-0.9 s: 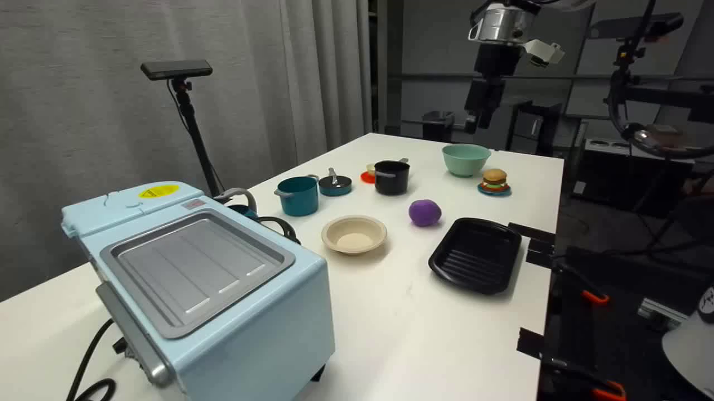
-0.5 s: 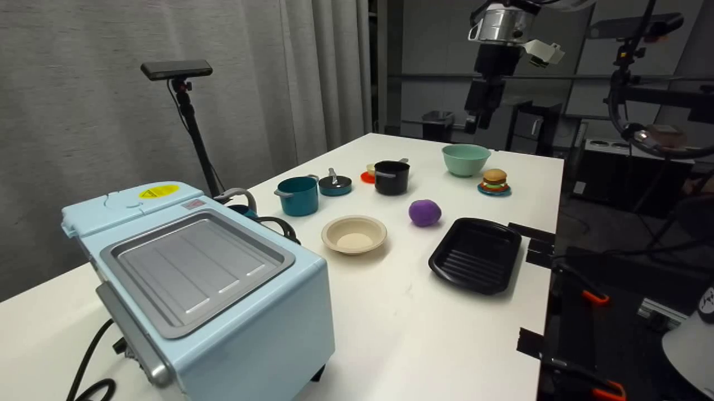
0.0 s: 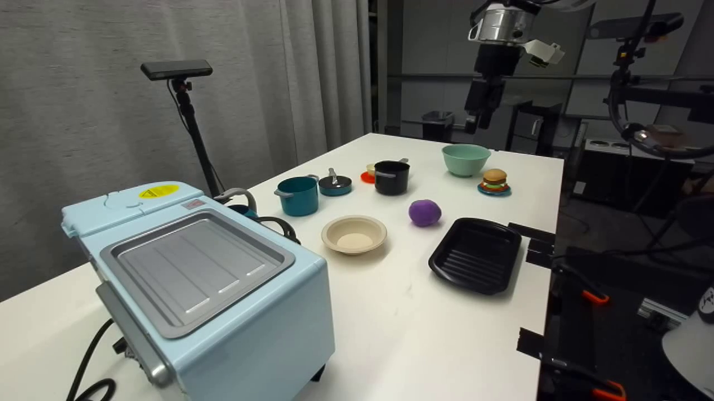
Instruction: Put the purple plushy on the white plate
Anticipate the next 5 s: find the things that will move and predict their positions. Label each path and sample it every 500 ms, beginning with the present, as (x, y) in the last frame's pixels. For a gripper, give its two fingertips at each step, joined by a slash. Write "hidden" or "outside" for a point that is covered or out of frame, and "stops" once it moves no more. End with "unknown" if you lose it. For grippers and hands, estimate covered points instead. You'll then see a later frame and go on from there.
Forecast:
purple plushy: (425, 213) (425, 213) (425, 213) (425, 213) (420, 213) (396, 206) (366, 203) (359, 218) (349, 231) stops
gripper: (482, 128)/(470, 133) (482, 129)/(469, 134) (453, 168)/(439, 178) (433, 194)/(419, 208) (427, 218)/(418, 227) (397, 214)/(393, 218) (361, 217)/(360, 217) (357, 230)/(353, 234) (357, 222)/(342, 235) (350, 210)/(332, 223) (348, 200)/(329, 213)

